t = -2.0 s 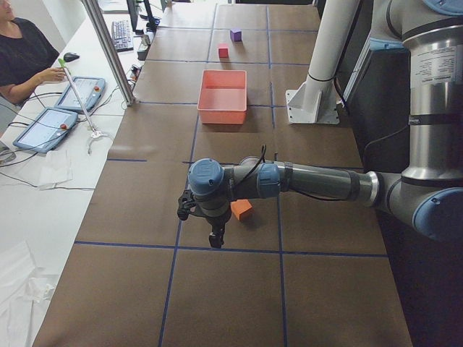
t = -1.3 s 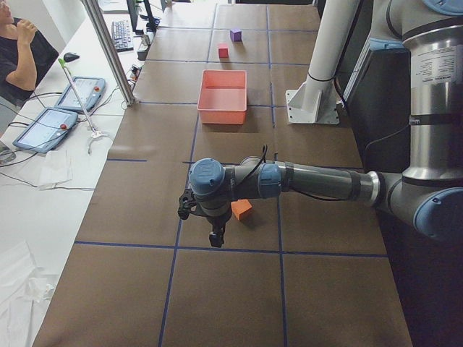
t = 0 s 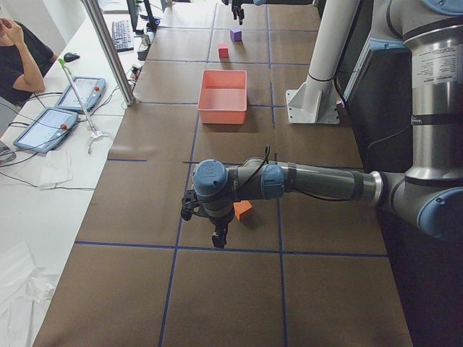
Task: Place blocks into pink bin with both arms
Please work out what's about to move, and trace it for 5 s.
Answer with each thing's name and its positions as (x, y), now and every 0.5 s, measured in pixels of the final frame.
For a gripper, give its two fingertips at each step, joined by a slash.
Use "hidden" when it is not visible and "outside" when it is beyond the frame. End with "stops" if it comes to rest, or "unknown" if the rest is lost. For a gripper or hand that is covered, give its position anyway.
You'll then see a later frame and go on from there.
purple block: (236, 35) (236, 35) (236, 35) (236, 37) (237, 40) (238, 48) (238, 65) (238, 76) (238, 85) (237, 93) (237, 93)
robot's right gripper: (242, 25)/(237, 20) (239, 31)/(234, 26) (241, 36)/(235, 30) (239, 37)/(235, 34) (239, 36)/(236, 34) (241, 53)/(238, 52) (240, 69)/(238, 68) (240, 75)/(238, 73) (233, 66)/(233, 64) (225, 50)/(224, 47) (222, 49)/(221, 43)

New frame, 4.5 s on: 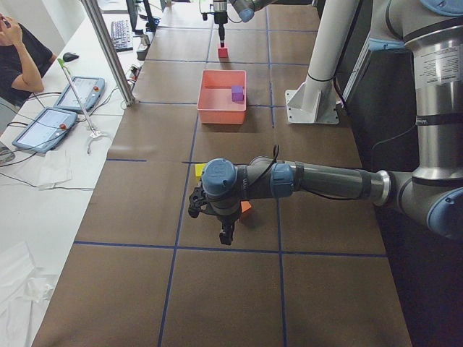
red block: (223, 51) (223, 51) (223, 51) (223, 51) (223, 51) (223, 51) (223, 51) (218, 51) (214, 52) (217, 65) (220, 79)
robot's right gripper: (225, 50)/(224, 47) (222, 49)/(221, 43) (223, 52)/(222, 46) (223, 51)/(222, 44) (225, 50)/(224, 43) (226, 53)/(225, 46) (226, 55)/(225, 50) (223, 57)/(221, 53) (218, 57)/(216, 54) (226, 74)/(223, 70) (224, 81)/(222, 76)

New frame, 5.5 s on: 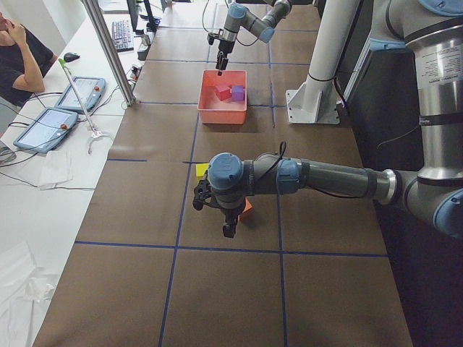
robot's left gripper: (232, 232)/(238, 207) (226, 232)/(230, 207) (232, 210)/(230, 189) (240, 213)/(234, 194) (245, 217)/(240, 199) (246, 216)/(242, 198) (239, 198)/(237, 187) (228, 125)/(225, 116) (231, 100)/(226, 89) (229, 105)/(223, 89) (219, 133)/(217, 116)
robot's right gripper: (220, 76)/(218, 70) (217, 54)/(215, 49) (218, 35)/(215, 29) (219, 31)/(216, 26) stops

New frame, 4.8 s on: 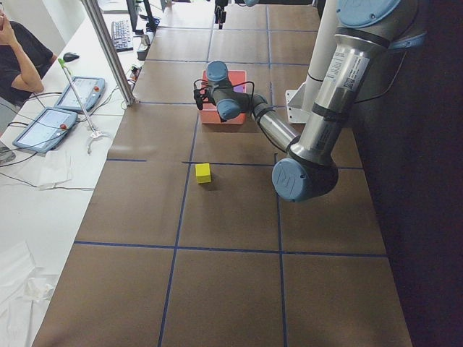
yellow block: (203, 173) (203, 173) (203, 173) (202, 168) (200, 155) (197, 141) (206, 124) (222, 104) (239, 104) stops
robot's left gripper: (223, 122)/(219, 105) (208, 154)/(208, 137) (198, 174)/(199, 157) (201, 181)/(201, 165) (206, 181)/(206, 165) (201, 159)/(201, 149) (213, 110)/(211, 99) (230, 89)/(227, 78) (229, 98)/(226, 81) (224, 126)/(223, 109) (218, 175)/(222, 158)
robot's right gripper: (222, 30)/(218, 25) (222, 30)/(218, 24) (222, 29)/(219, 24) (224, 29)/(220, 24) (224, 29)/(220, 24) (223, 29)/(220, 24) (223, 29)/(220, 24) (223, 29)/(220, 24) (224, 29)/(220, 24) (224, 25)/(221, 20) (227, 12)/(224, 6)

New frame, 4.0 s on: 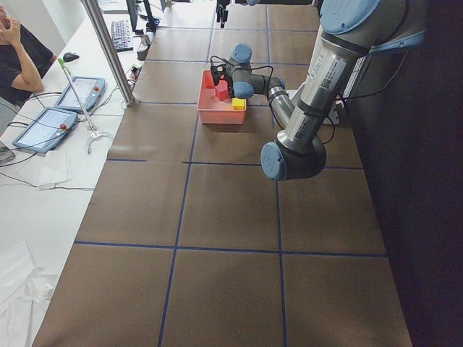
robot's left gripper: (229, 98)/(226, 81) (224, 126)/(223, 109) (218, 175)/(222, 158) (214, 217)/(223, 196) (230, 242)/(238, 218) (236, 239)/(241, 213) (231, 233)/(235, 208) (235, 235)/(238, 210) stops
robot's right gripper: (224, 29)/(220, 24) (224, 25)/(221, 20) (227, 12)/(224, 6) (234, 2)/outside outside outside (247, 1)/outside stops

